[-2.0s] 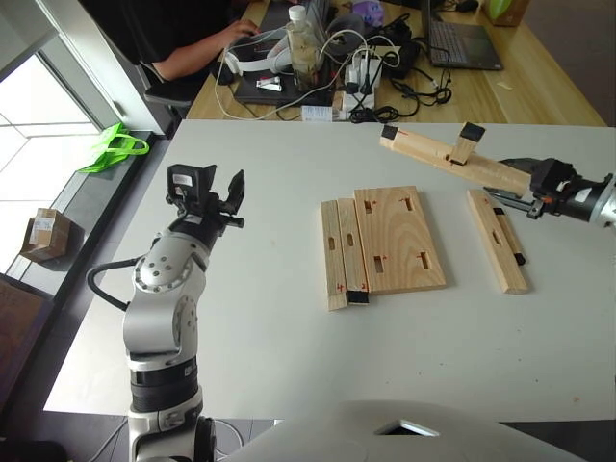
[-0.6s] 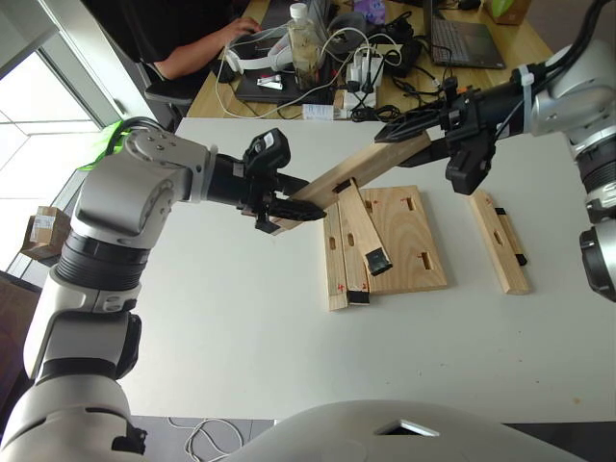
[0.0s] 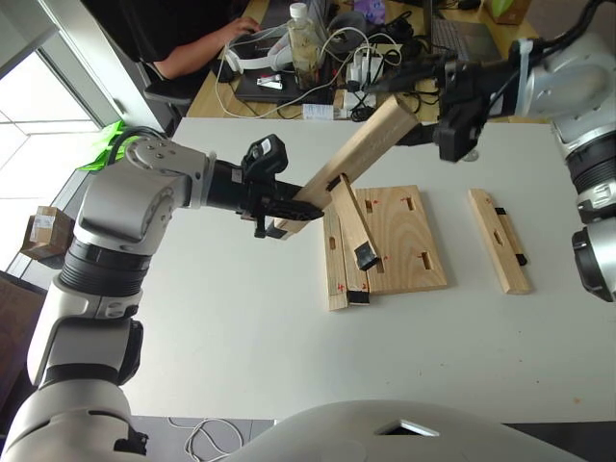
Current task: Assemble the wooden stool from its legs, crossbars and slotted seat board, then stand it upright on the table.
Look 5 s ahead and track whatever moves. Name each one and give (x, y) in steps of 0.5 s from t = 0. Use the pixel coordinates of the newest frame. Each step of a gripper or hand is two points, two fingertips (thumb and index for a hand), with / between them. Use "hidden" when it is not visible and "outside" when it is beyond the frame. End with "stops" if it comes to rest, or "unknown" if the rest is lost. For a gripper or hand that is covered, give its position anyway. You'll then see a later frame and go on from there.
wooden leg with attached crossbar: (345, 173) (359, 165) (373, 157) (401, 163) (439, 178) (478, 193) (491, 205) (490, 211) (488, 204) (491, 196) (492, 202)
left gripper: (310, 191)/(323, 214) (328, 193)/(343, 213) (345, 195)/(362, 213) (314, 192)/(333, 204) (251, 186)/(271, 190) (187, 180)/(209, 175) (156, 183)/(180, 175) (147, 194)/(173, 184) (130, 221)/(156, 209) (114, 246)/(140, 230) (138, 245)/(162, 231)
right gripper: (364, 90)/(393, 143) (367, 96)/(389, 134) (370, 103)/(385, 125) (399, 118)/(411, 132) (446, 137)/(457, 149) (492, 157)/(503, 166) (506, 171)/(517, 178) (499, 179)/(512, 185) (494, 171)/(506, 179) (496, 162)/(506, 171) (499, 168)/(510, 176)
human hand on the left: (248, 31)/(260, 26) (249, 30)/(260, 26) (249, 30)/(261, 25) (249, 31)/(261, 26) (249, 32)/(260, 28) (248, 34)/(260, 29) (249, 38)/(261, 34) stops

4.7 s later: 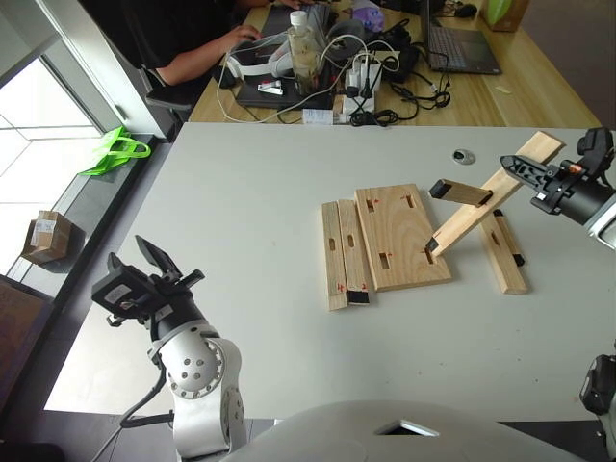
wooden leg with attached crossbar: (494, 194) (490, 207) (481, 218) (475, 210) (475, 201) stops
slotted wooden seat board: (402, 237) (397, 240) (395, 240) (404, 225) (410, 214) stops
black-tipped wooden leg marked 2: (353, 251) (352, 251) (351, 252) (351, 252) (351, 252) (351, 251) (351, 251) (354, 249) (353, 243) (347, 239) (347, 235)
left gripper: (111, 252)/(136, 236) (157, 240)/(179, 228) (175, 219)/(198, 210) (184, 197)/(209, 192) (195, 190)/(221, 188) (202, 192)/(230, 192) (216, 193)/(244, 194) (241, 193)/(269, 195) (271, 179)/(297, 182) (285, 173)/(310, 177) (281, 197)/(305, 200)
right gripper: (500, 159)/(509, 168) (498, 175)/(510, 182) (484, 190)/(499, 195) (480, 182)/(496, 189) (465, 185)/(480, 182) (433, 204)/(448, 182) (396, 250)/(409, 220) (360, 297)/(377, 276) (348, 287)/(370, 270) (349, 280)/(372, 263) (347, 271)/(369, 256)

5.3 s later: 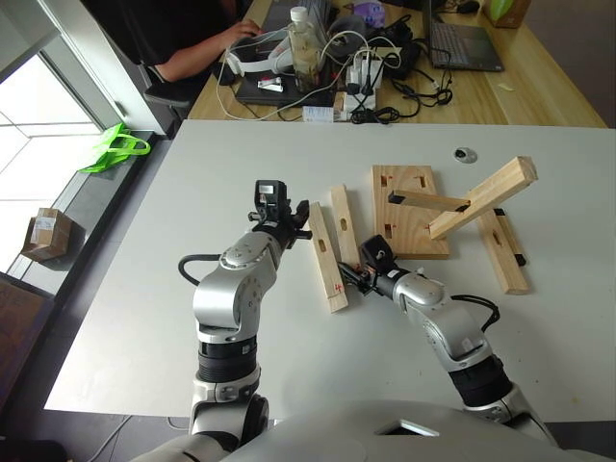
black-tipped wooden leg marked 2: (346, 232) (344, 233) (335, 216) (327, 205) (328, 195) (331, 194) (335, 207) (344, 214) (345, 211) (346, 211) (345, 222)
left gripper: (284, 197)/(308, 200) (284, 198)/(308, 201) (277, 189)/(298, 189) (277, 177)/(292, 174) (281, 163)/(290, 157) (289, 158)/(298, 152) (300, 171)/(310, 164) (308, 180)/(319, 173) (312, 176)/(321, 169) (314, 175)/(322, 168) (317, 184)/(325, 178)
right gripper: (338, 264)/(359, 251) (347, 264)/(363, 257) (346, 247)/(360, 243) (347, 241)/(359, 237) (356, 238)/(366, 238) (362, 240)/(372, 242) (372, 257)/(381, 256) (380, 265)/(388, 263) (380, 264)/(388, 262) (380, 264)/(388, 262) (375, 277)/(383, 274)

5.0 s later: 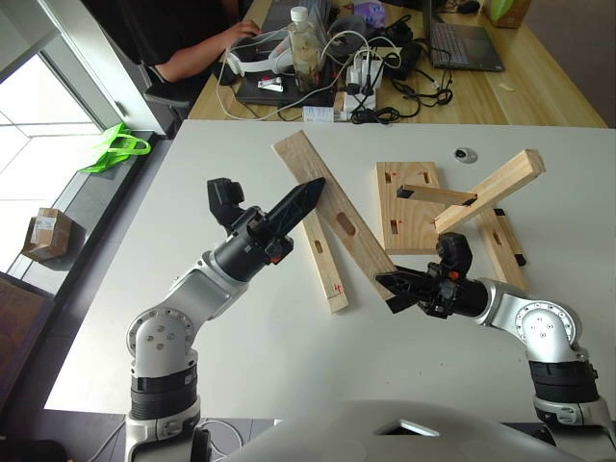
black-tipped wooden leg marked 2: (345, 222) (346, 227) (346, 224) (346, 222) (346, 222) (346, 220) (346, 216) (349, 218) (361, 239) stops
left gripper: (317, 184)/(325, 178) (321, 191)/(329, 185) (320, 188)/(329, 182) (320, 186)/(328, 180) (320, 185)/(328, 180) (320, 183)/(328, 177) (321, 179)/(329, 174) (325, 182)/(333, 177) (341, 204)/(350, 198) stops
right gripper: (375, 277)/(383, 274) (372, 281)/(381, 278) (372, 278)/(381, 275) (372, 275)/(381, 272) (372, 275)/(381, 272) (372, 273)/(381, 270) (372, 269)/(381, 266) (372, 263)/(381, 260) (368, 254)/(380, 244) stops

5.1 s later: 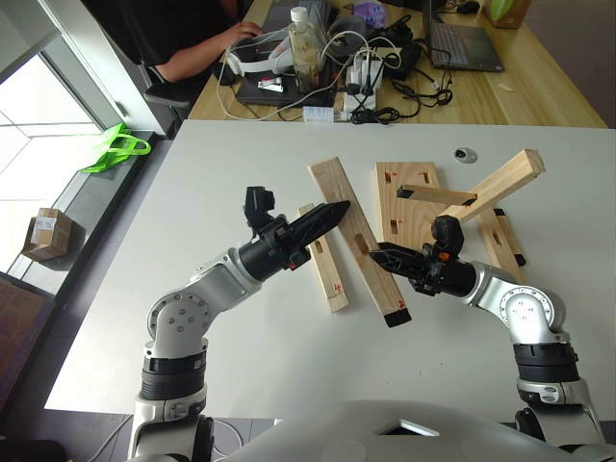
left gripper: (342, 207)/(350, 201) (342, 204)/(350, 198) (344, 204)/(352, 198) (345, 204)/(353, 198) (345, 205)/(353, 199) (346, 207)/(355, 201) (348, 210)/(357, 205) (344, 211)/(353, 205) (332, 206)/(339, 200) (329, 205)/(336, 199) (333, 210)/(340, 204)
right gripper: (369, 253)/(378, 244) (369, 254)/(380, 244) (368, 264)/(382, 253) (369, 264)/(383, 253) (368, 264)/(382, 254) (365, 264)/(380, 256) (363, 263)/(378, 258) (372, 255)/(385, 253) (388, 237)/(396, 242) stops

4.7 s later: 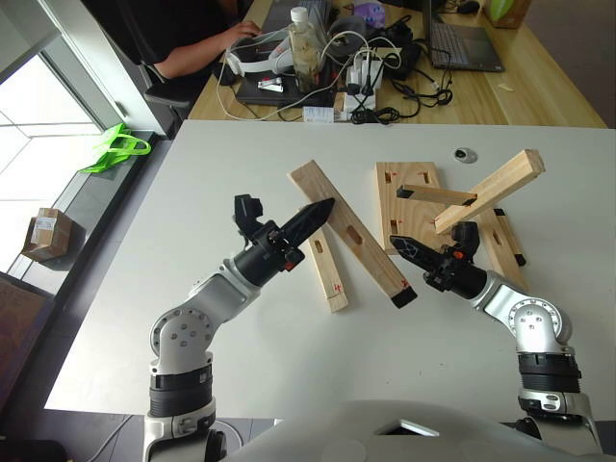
black-tipped wooden leg marked 2: (353, 234) (360, 244) (358, 245) (319, 238) (305, 228) (293, 221) (272, 191) (269, 187) (315, 217) (312, 222) (313, 222)
left gripper: (328, 204)/(335, 198) (336, 214)/(343, 208) (332, 218)/(338, 212) (290, 217)/(294, 211) (271, 212)/(274, 206) (259, 206)/(261, 200) (237, 176)/(238, 168) (234, 165)/(234, 157) (243, 163)/(245, 153) (261, 201)/(277, 193) (244, 223)/(269, 217)
right gripper: (390, 237)/(397, 242) (388, 238)/(395, 242) (396, 236)/(403, 241) (421, 236)/(427, 242) (448, 238)/(454, 243) (472, 227)/(477, 233) (471, 218)/(485, 211) (492, 205)/(501, 212) (477, 215)/(486, 217) (474, 240)/(484, 244) (465, 253)/(473, 255)

